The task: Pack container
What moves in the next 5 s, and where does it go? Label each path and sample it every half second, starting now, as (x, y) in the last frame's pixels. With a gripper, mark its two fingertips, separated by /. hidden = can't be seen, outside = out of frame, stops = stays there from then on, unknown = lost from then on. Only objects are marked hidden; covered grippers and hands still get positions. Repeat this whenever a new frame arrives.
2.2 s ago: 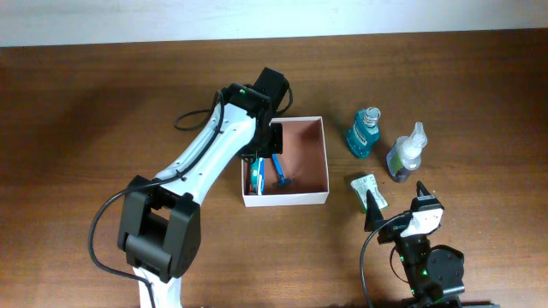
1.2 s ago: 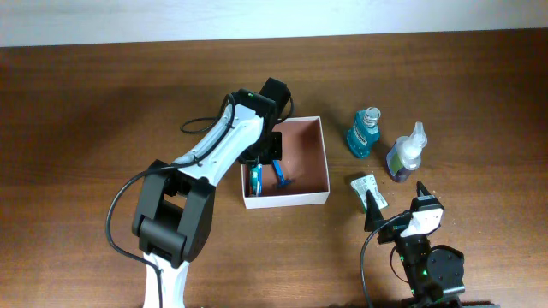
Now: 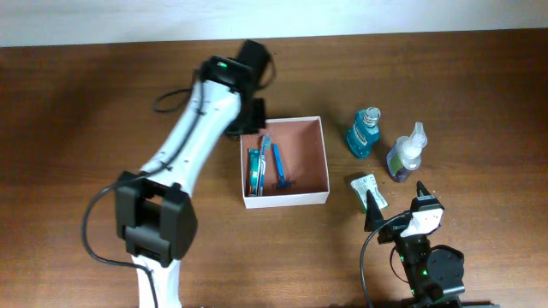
robot's left gripper: (242, 131)/(251, 130) (157, 139)/(196, 124) (150, 140)/(190, 124) stops
robot's right gripper: (370, 192)/(412, 185) (370, 192)/(412, 185) (370, 192)/(412, 185) (369, 192)/(412, 185) (383, 185)/(430, 179) (403, 152)/(458, 149) (377, 127)/(425, 123) (362, 120)/(399, 116) (356, 115)/(386, 112) (356, 117)/(379, 115) (356, 116)/(375, 114)

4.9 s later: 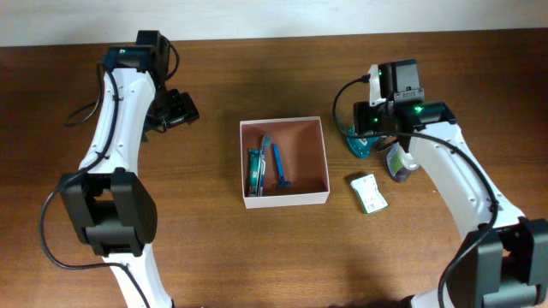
teal mouthwash bottle: (363, 133) (363, 133) (364, 132) (367, 128) (338, 123) (323, 129) (316, 132) (312, 135) stops
robot's right gripper: (356, 117)/(375, 114) (359, 114)/(371, 113) (362, 116)/(370, 115) (358, 101)/(367, 100) (327, 97)/(336, 94) (315, 101)/(324, 99) (307, 104)/(316, 103) (302, 108)/(310, 107) stops

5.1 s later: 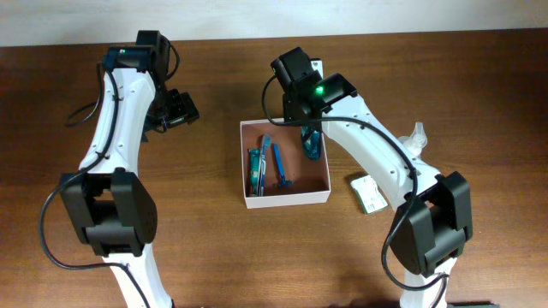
robot's right gripper: (301, 110)/(312, 109) (299, 109)/(317, 108) (340, 91)/(362, 90) (413, 108)/(435, 111) (412, 126)/(437, 130) (398, 143)/(424, 147) (401, 142)/(423, 144) (403, 142)/(422, 143) (411, 143)/(424, 144) (412, 144)/(420, 144) (422, 142)/(431, 143)

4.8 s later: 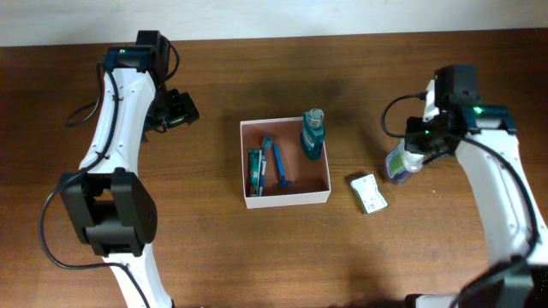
white cardboard box: (285, 162) (285, 162) (285, 162) (285, 162) (285, 162) (287, 164) (289, 166) (298, 174) stops
blue and white toothbrush: (263, 164) (263, 164) (263, 164) (263, 164) (263, 165) (265, 167) (266, 170) (275, 181) stops
teal toothpaste tube: (253, 171) (253, 171) (253, 171) (253, 171) (254, 172) (255, 175) (258, 177) (266, 187) stops
blue razor: (279, 167) (279, 167) (279, 167) (279, 167) (280, 167) (282, 168) (283, 169) (292, 177) stops
clear pump bottle with purple liquid: (405, 157) (397, 169) (354, 176) (315, 164) (311, 161) (314, 168) (317, 172) (325, 178) (328, 178) (328, 177) (329, 174)
robot's right gripper: (415, 142)/(423, 143) (409, 147)/(417, 148) (344, 139)/(352, 138) (301, 127)/(308, 125) (292, 128)/(299, 126) (297, 142)/(304, 139) (305, 154)/(314, 150) (311, 165)/(325, 160) (313, 162)/(331, 155) (320, 143)/(333, 137) (311, 178)/(311, 178)

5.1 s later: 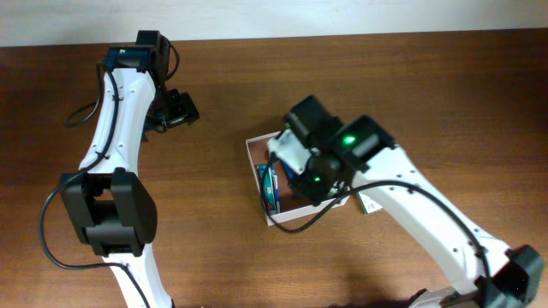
robot's right gripper: (303, 186)/(303, 185) (294, 197)/(294, 197) (304, 191)/(304, 191) (306, 192)/(306, 192) (315, 184)/(315, 184) (317, 176)/(317, 176) (289, 158)/(289, 158) (386, 143)/(386, 143) (378, 178)/(378, 178) (380, 187)/(381, 187) (364, 212)/(364, 212)

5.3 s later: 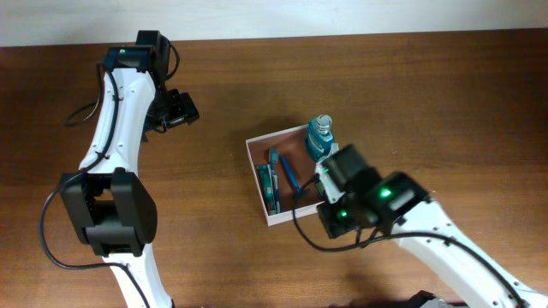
white cardboard box: (298, 174) (298, 174) (295, 169) (294, 162) (293, 154) (291, 150) stops
blue and white toothbrush: (275, 181) (275, 181) (272, 174) (272, 166) (271, 158) (270, 152) stops
teal toothpaste tube: (266, 187) (266, 187) (264, 181) (263, 174) (262, 165) (260, 158) stops
blue razor: (292, 177) (292, 177) (290, 173) (289, 166) (288, 159) (286, 155) stops
teal mouthwash bottle: (319, 139) (319, 139) (319, 136) (319, 129) (319, 124) stops
clear pump bottle with purple liquid: (330, 173) (330, 173) (329, 169) (327, 161) (324, 155) stops
robot's right gripper: (329, 217)/(329, 217) (320, 218)/(320, 218) (310, 207)/(311, 207) (316, 195)/(316, 195) (300, 195)/(300, 195) (297, 199)/(297, 199) (384, 193)/(400, 194) (355, 196)/(381, 193) (351, 196)/(379, 192) (353, 201)/(381, 195) (354, 200)/(381, 194)

